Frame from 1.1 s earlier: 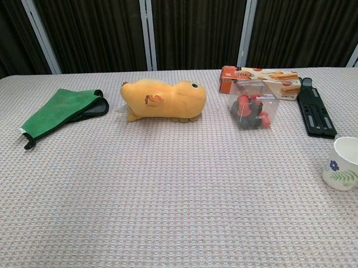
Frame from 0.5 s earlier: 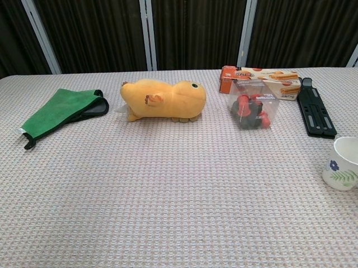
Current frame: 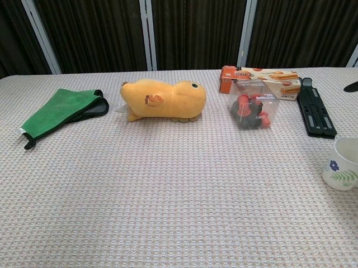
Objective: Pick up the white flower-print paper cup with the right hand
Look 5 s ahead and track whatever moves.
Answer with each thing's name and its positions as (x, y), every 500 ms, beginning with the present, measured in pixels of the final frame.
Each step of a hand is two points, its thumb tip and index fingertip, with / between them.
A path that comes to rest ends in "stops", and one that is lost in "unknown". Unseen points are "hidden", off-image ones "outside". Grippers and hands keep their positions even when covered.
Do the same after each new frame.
white flower-print paper cup: (344, 164) (344, 164) (344, 164) (345, 164) (327, 152) (312, 152) (324, 156) (335, 156) (337, 156) (329, 150) (309, 136)
black five-fingered robot hand: (357, 151)/(344, 90) (355, 184)/(321, 127) (349, 180)/(325, 140) (351, 175)/(336, 147) (329, 158)/(320, 136) (313, 158)/(307, 137) (324, 166)/(315, 141) (331, 169)/(317, 137) (331, 169)/(320, 141) (321, 160)/(317, 138) (299, 139)/(303, 119)

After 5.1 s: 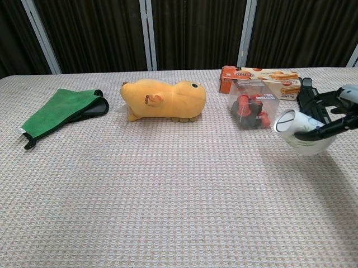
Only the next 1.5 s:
white flower-print paper cup: (305, 133) (302, 147) (302, 152) (313, 153)
black five-fingered robot hand: (295, 135)/(300, 115) (291, 147)/(297, 129) (298, 152)/(307, 133) (311, 153)/(318, 128)

